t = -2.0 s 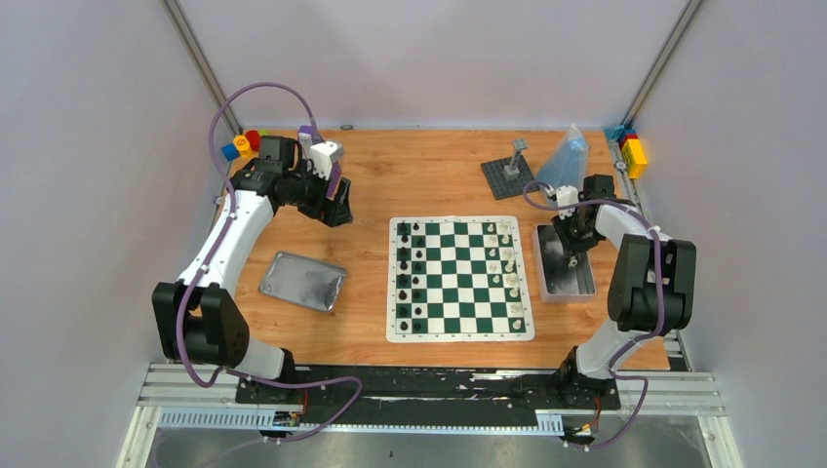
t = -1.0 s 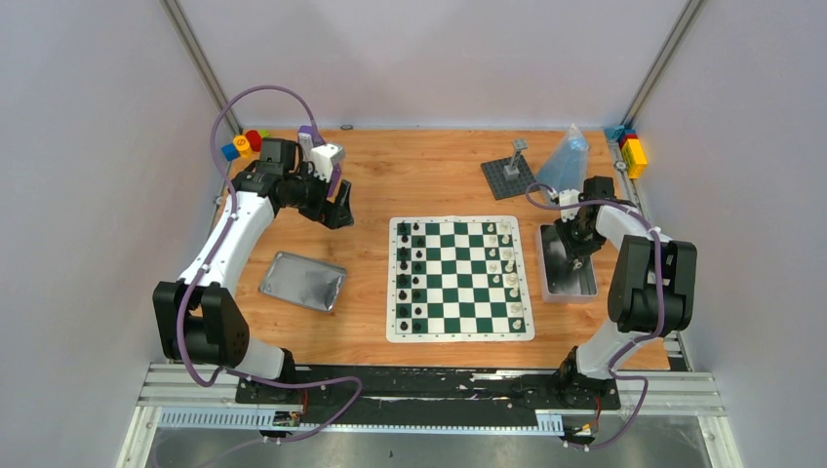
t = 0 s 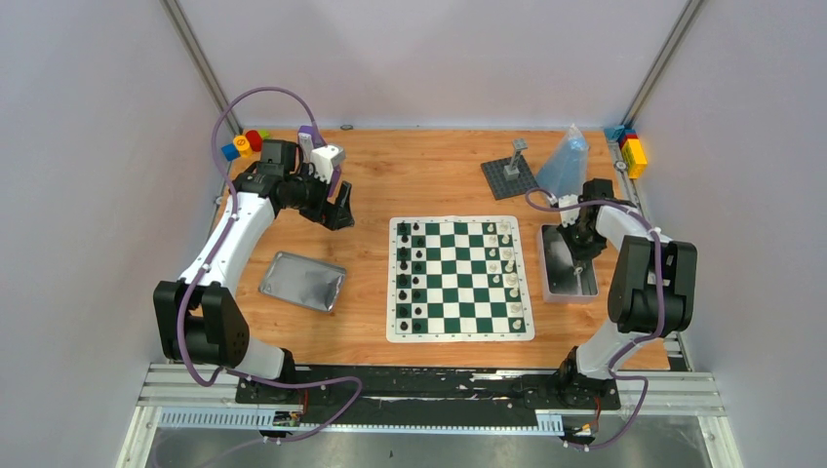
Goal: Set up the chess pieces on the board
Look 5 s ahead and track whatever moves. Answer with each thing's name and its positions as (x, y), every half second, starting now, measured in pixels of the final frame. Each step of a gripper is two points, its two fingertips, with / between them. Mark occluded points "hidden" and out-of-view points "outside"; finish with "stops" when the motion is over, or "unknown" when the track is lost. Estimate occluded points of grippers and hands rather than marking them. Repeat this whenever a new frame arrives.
robot's right gripper: (575, 264)/(576, 264) (561, 240)/(564, 239) (559, 264)/(569, 260) (567, 269)/(576, 266) (571, 269)/(576, 267) (567, 260)/(571, 258) (532, 233)/(535, 231) (470, 271)/(471, 267) (446, 273)/(447, 268) (434, 290)/(435, 285) (434, 286)/(436, 281)

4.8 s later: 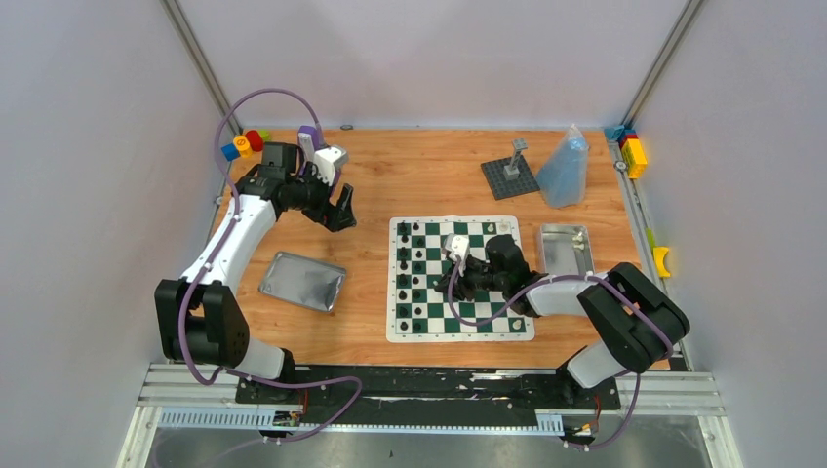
robot's left gripper: (331, 206)/(355, 222) (331, 207)/(355, 223) (330, 206)/(354, 222) (329, 206)/(353, 222) (329, 206)/(353, 222) (329, 206)/(353, 222) (329, 206)/(353, 222) (348, 203)/(368, 218) (425, 212)/(431, 215) (437, 229)/(440, 227) (444, 237)/(447, 234)
robot's right gripper: (434, 288)/(436, 283) (434, 284)/(436, 278) (435, 282)/(439, 274) (436, 273)/(441, 265) (435, 283)/(439, 275) (431, 282)/(434, 276) (433, 279)/(435, 275) (439, 261)/(441, 256) (443, 252)/(444, 246) stops

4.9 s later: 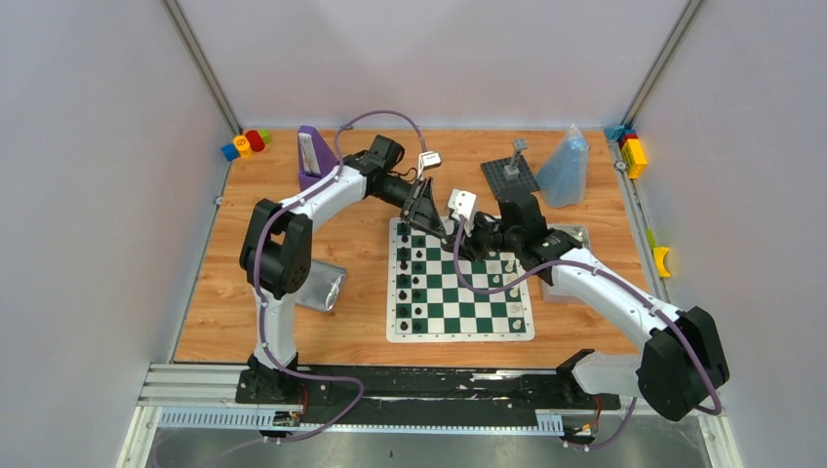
robot's left gripper: (443, 236)/(446, 234) (446, 238)/(448, 236) (446, 237)/(447, 236) (446, 236)/(446, 236) (449, 241)/(449, 241) (426, 236)/(431, 237) (413, 226)/(421, 229) stops
robot's right gripper: (443, 247)/(445, 242) (443, 246)/(445, 241) (443, 245)/(445, 240) (444, 245)/(446, 239) (447, 245)/(456, 226) (472, 239)/(478, 231) (477, 243)/(481, 238) (481, 248)/(485, 244) stops

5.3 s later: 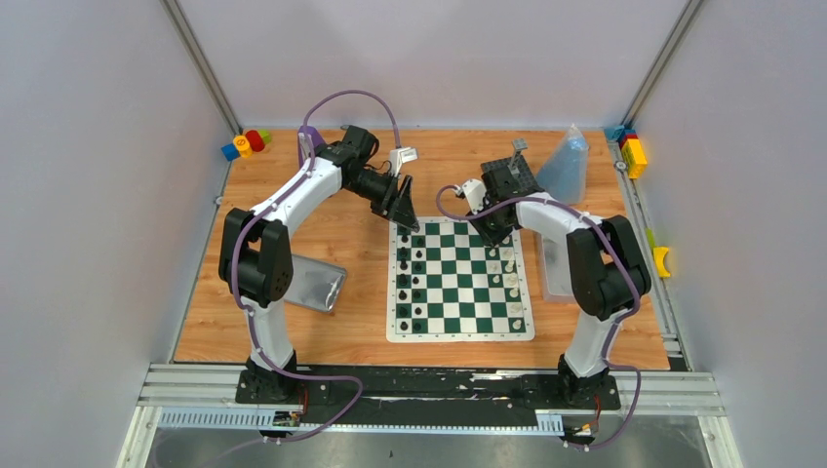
robot's left gripper: (410, 225)/(420, 229) (410, 224)/(419, 228) (409, 224)/(418, 227) (407, 223)/(417, 226) (407, 222)/(416, 225) (406, 222)/(416, 225) (403, 219)/(412, 222) (389, 213)/(398, 220) (377, 223)/(388, 230) stops
robot's right gripper: (486, 244)/(489, 240) (485, 243)/(487, 241) (482, 239)/(483, 239) (481, 239)/(484, 236) (483, 242)/(486, 239) (484, 242)/(485, 240) (471, 239)/(472, 238) (453, 260)/(453, 258) (437, 289)/(437, 286) (429, 281)/(430, 279) (429, 277)/(431, 274)

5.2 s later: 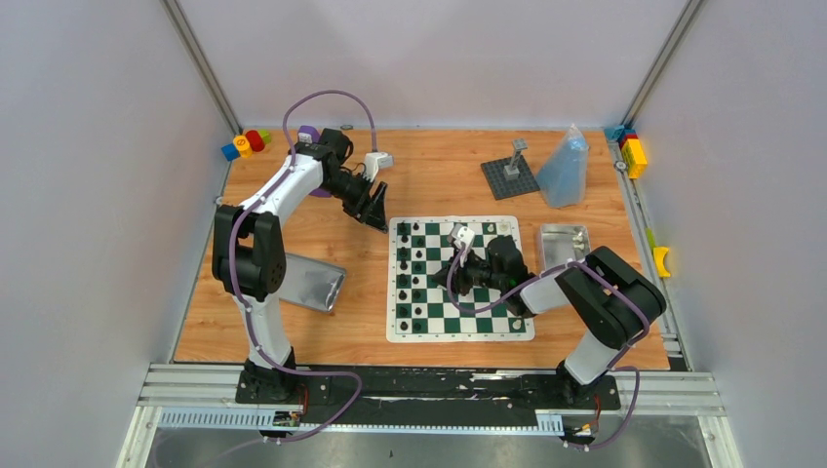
white chess pawn: hidden (443, 283) (443, 283) (443, 283) (443, 283) hidden hidden hidden hidden hidden (465, 249)
robot's left gripper: (377, 223)/(388, 230) (376, 221)/(387, 229) (375, 217)/(386, 226) (397, 231)/(403, 251) (439, 252)/(432, 274) (449, 267)/(440, 286) (446, 273)/(438, 289) (446, 278)/(440, 289) (442, 284)/(440, 287) (449, 254)/(449, 257) (463, 250)/(463, 253)
robot's right gripper: (431, 278)/(433, 275) (440, 264)/(443, 259) (441, 273)/(443, 268) (459, 245)/(462, 239) (500, 218)/(504, 215) (510, 215)/(514, 212) (511, 214)/(514, 212) (512, 214)/(516, 212) (513, 215)/(517, 212) (505, 228)/(507, 225) (473, 248)/(475, 243)

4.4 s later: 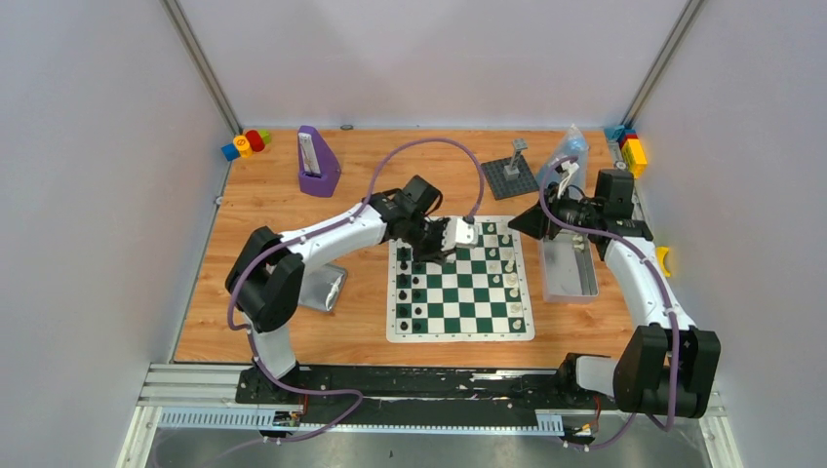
white chess pawn: hidden (465, 249) (465, 249) (468, 249) (471, 249) (482, 253) hidden hidden (498, 295) stops
robot's left gripper: (446, 262)/(446, 265) (462, 250)/(462, 253) (465, 251)/(465, 253) (466, 250)/(466, 253) (465, 244)/(466, 256) (430, 215)/(436, 240) (407, 213)/(417, 235) stops
robot's right gripper: (508, 223)/(512, 220) (475, 247)/(477, 242) (469, 248)/(471, 244) (468, 247)/(469, 245) (470, 246)/(470, 245) (491, 259)/(492, 258) (495, 289)/(496, 287) (497, 295)/(499, 294) (498, 295)/(499, 294) (496, 296)/(501, 289) (526, 252)/(534, 247)

